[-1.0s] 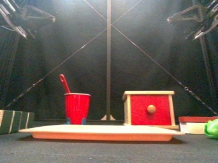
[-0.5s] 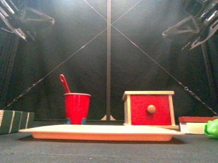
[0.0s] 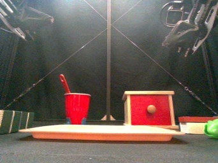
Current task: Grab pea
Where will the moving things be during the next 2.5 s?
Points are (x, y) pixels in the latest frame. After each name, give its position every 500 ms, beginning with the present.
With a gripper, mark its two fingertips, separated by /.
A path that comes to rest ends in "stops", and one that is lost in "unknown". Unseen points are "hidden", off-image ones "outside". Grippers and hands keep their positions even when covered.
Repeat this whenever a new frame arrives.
right gripper: (163, 46)/(192, 54) (190, 65)/(217, 65) outside outside outside outside

